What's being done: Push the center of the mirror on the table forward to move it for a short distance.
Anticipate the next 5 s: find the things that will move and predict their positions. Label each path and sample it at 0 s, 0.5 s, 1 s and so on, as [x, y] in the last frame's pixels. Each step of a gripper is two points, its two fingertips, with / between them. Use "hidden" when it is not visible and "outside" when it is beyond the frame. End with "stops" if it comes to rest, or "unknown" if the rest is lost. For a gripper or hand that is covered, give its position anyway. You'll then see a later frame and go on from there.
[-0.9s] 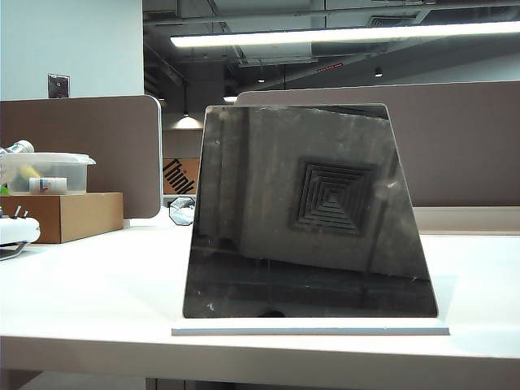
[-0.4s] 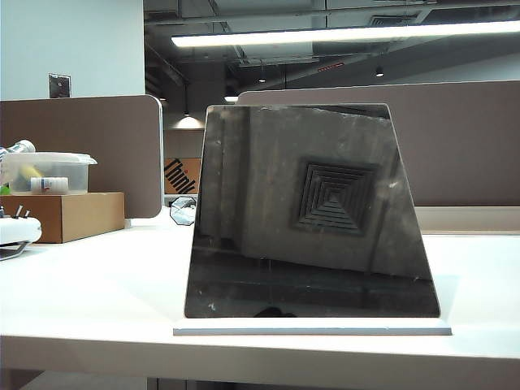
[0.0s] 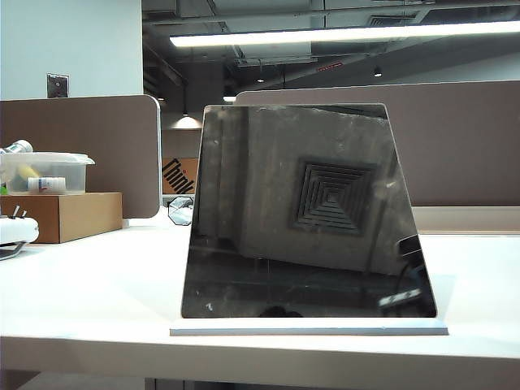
square tabletop mirror: [305, 219] [305, 219] [305, 219] [305, 219] [299, 212] [297, 205] [298, 199] [293, 196] [295, 195] stops
robot's left gripper: outside outside [316, 45]/[316, 45] [305, 170]/[305, 170] [287, 186]/[287, 186] [308, 195]/[308, 195] [309, 184]/[309, 184] [285, 187]/[285, 187] [305, 177]/[305, 177] [310, 50]/[310, 50] outside
robot's right gripper: outside [484, 149]/[484, 149] [485, 150]/[485, 150] [486, 150]/[486, 150] [490, 151]/[490, 151] [507, 153]/[507, 153] outside outside outside outside outside

